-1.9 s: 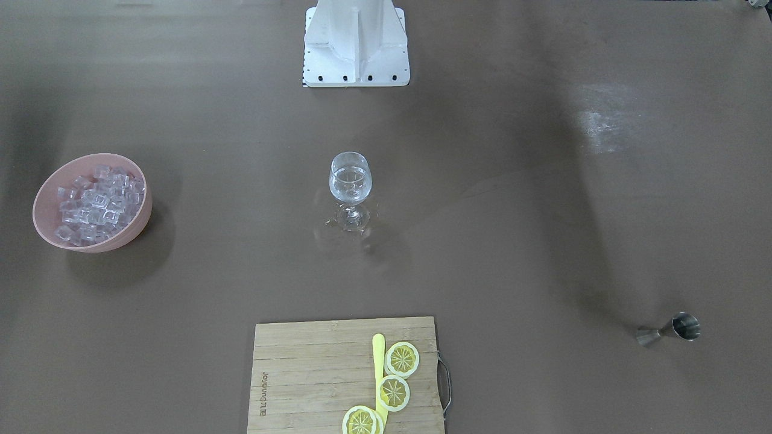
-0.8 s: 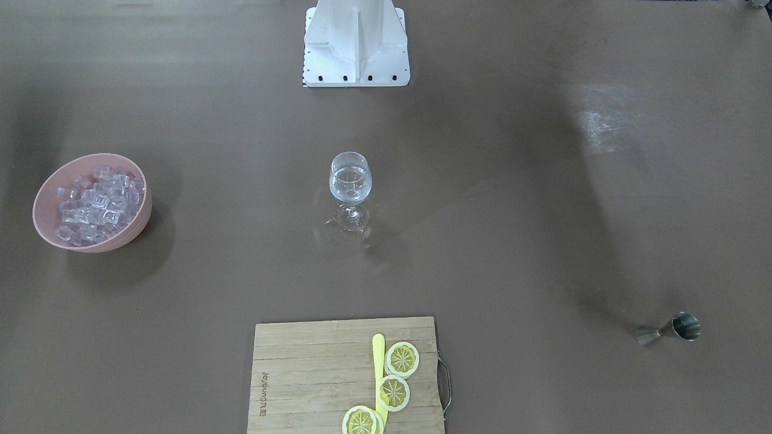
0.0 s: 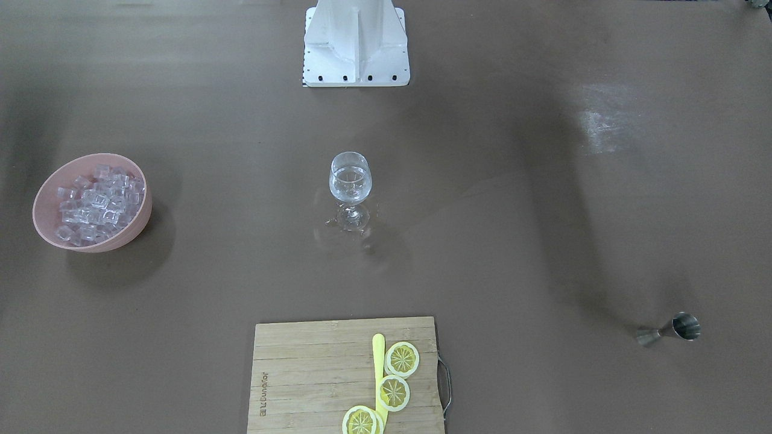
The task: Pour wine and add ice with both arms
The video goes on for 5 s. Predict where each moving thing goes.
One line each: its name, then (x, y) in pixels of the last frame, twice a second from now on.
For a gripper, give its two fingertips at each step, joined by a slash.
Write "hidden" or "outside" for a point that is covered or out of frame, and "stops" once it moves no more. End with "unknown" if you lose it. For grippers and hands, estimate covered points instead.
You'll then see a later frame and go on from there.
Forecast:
robot's left gripper: outside outside outside outside outside/(763, 232) (757, 270)/(705, 261) (711, 291)/(662, 284) (695, 290)/(649, 285) (705, 302)/(659, 299) (706, 312)/(660, 312) (691, 316)/(644, 316)

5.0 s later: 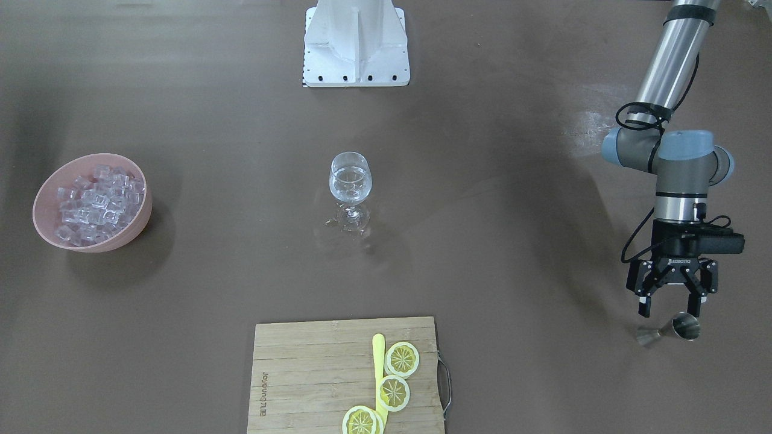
steel jigger: (671, 329) (671, 329) (671, 329) (671, 329) (671, 329) (675, 331) (681, 334) (682, 334) (656, 315) (629, 296) (601, 268)
robot's left gripper: (691, 316)/(645, 316) (688, 321)/(642, 322) (686, 326)/(641, 328) (685, 330)/(642, 331) (689, 336)/(656, 338) (686, 343)/(656, 345) (680, 347)/(664, 348) (679, 356)/(665, 355) (637, 340)/(624, 336) (611, 318)/(597, 312) (599, 303)/(584, 296)

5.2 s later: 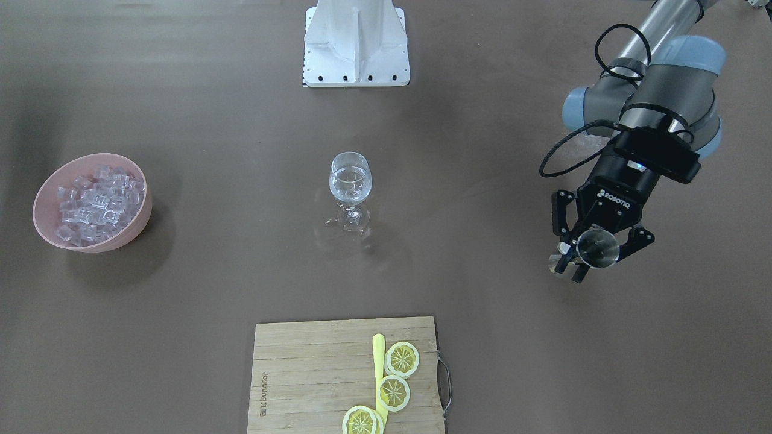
steel jigger: (587, 252) (519, 222) (451, 192) (397, 170) (389, 168) (385, 169) (383, 171) (385, 174) stops
robot's left gripper: (574, 283)/(560, 276) (522, 257)/(510, 249) (435, 216)/(425, 210) (394, 194)/(386, 190) (388, 191)/(381, 187) (384, 191)/(379, 190) (378, 193)/(374, 192) (379, 196)/(377, 196) (381, 200)/(380, 200) stops

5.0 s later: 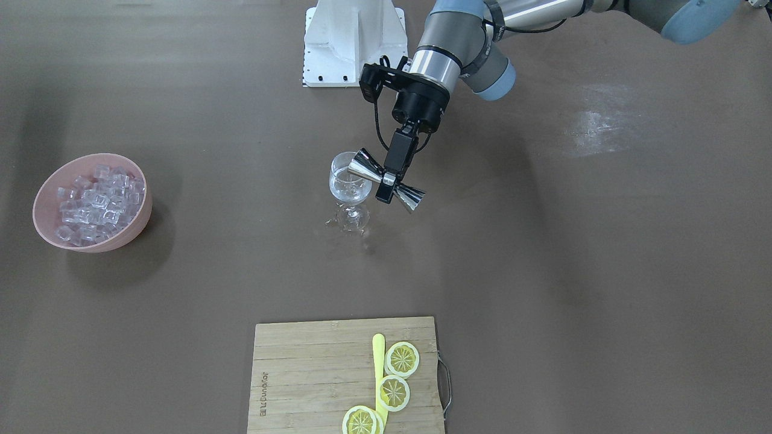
steel jigger: (386, 180) (387, 176) (388, 172) (412, 189) (509, 268) (581, 310) (636, 327) (667, 316) (665, 314) (658, 315) (655, 316)
robot's left gripper: (382, 201)/(383, 203) (382, 199)/(385, 201) (378, 191)/(379, 194) (420, 217)/(413, 217) (528, 304)/(515, 301) (586, 338)/(571, 335) (630, 347)/(617, 346) (666, 332)/(654, 332) (660, 324)/(650, 324) (662, 322)/(647, 322) (666, 320)/(636, 320)
robot's right gripper: outside outside outside outside outside outside (31, 204)/outside (46, 200)/outside stops

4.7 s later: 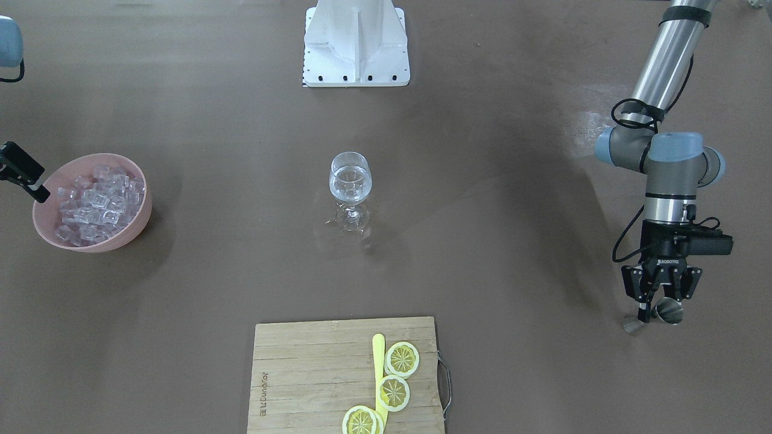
clear ice cube: (100, 200) (100, 200) (100, 200) (100, 200) (100, 200) (100, 200) (100, 200) (114, 199) (152, 191) (198, 183) (280, 166)
robot's left gripper: (666, 321)/(643, 321) (669, 316)/(626, 314) (690, 293)/(645, 289) (756, 279)/(706, 271) (767, 276)/(719, 267) outside/(725, 261) outside/(730, 260) outside/(732, 259) outside/(732, 258) outside/(755, 253) outside
robot's right gripper: (47, 200)/outside (47, 199)/outside (47, 200)/outside (63, 200)/(17, 201) (104, 194)/(60, 193) (122, 194)/(82, 192) (118, 200)/(87, 198) (105, 200)/(93, 199) (122, 195)/(109, 193) (217, 179)/(202, 179) (310, 146)/(296, 149)

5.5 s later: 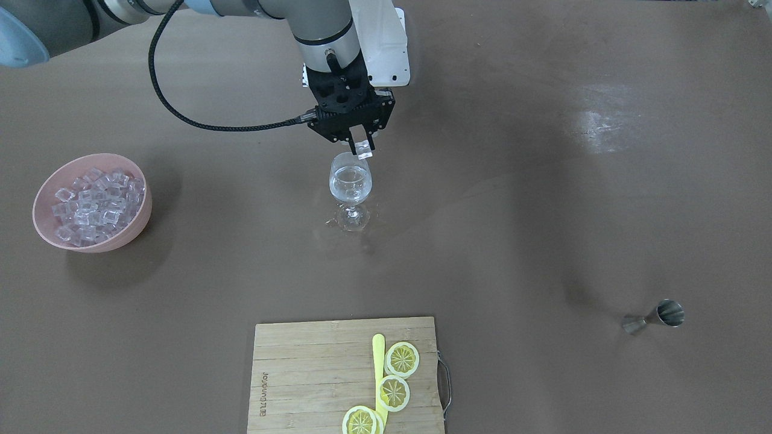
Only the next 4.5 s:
clear ice cube: (363, 149) (359, 163) (354, 176) (351, 186) stops
robot's right gripper: (368, 148)/(354, 152) (365, 155)/(351, 159) (368, 153)/(341, 160) (341, 148)/(290, 161) (255, 169)/(197, 181) (157, 196)/(91, 208) (56, 205)/outside outside outside outside

